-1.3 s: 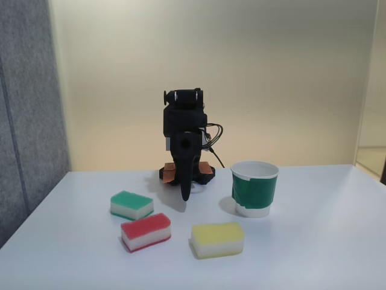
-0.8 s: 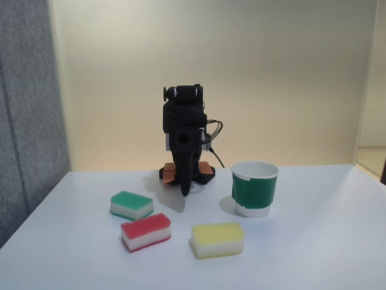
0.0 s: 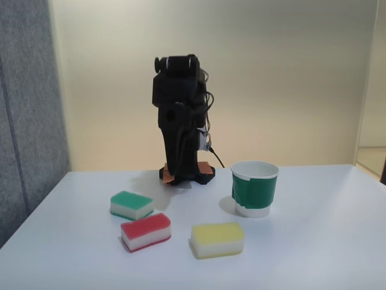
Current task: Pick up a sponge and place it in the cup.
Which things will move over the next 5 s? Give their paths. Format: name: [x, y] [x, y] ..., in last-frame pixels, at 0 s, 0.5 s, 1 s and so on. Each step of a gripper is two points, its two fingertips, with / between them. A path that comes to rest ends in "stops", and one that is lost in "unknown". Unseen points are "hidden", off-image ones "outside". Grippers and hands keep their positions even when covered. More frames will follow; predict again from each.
red and white sponge: [146, 232] [146, 232] [146, 232] [146, 232] [146, 232] [151, 236] [178, 206] [210, 166] [247, 142] [268, 146] [260, 161]
black robot gripper: [172, 175]/[173, 173] [159, 192]/[160, 190] [156, 205]/[155, 202] [158, 219]/[141, 209] [160, 234]/[135, 218] [155, 246]/[141, 232] [178, 215]/[170, 206] [209, 175]/[204, 169] [247, 150]/[240, 146] [273, 148]/[257, 145] [271, 149]/[249, 152]

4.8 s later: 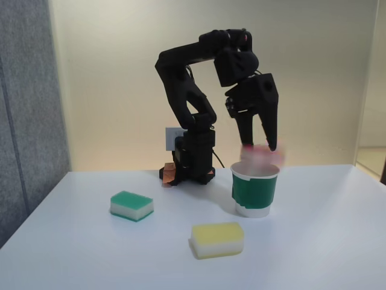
red and white sponge: [262, 157] [256, 167] stops
black robot gripper: [273, 150]/[249, 150] [268, 147]/[249, 153] [238, 119]/[234, 117] [191, 111]/[191, 112] [191, 123]/[191, 125] [191, 146]/[190, 146] [193, 191]/[192, 188] [192, 199]/[192, 196] stops

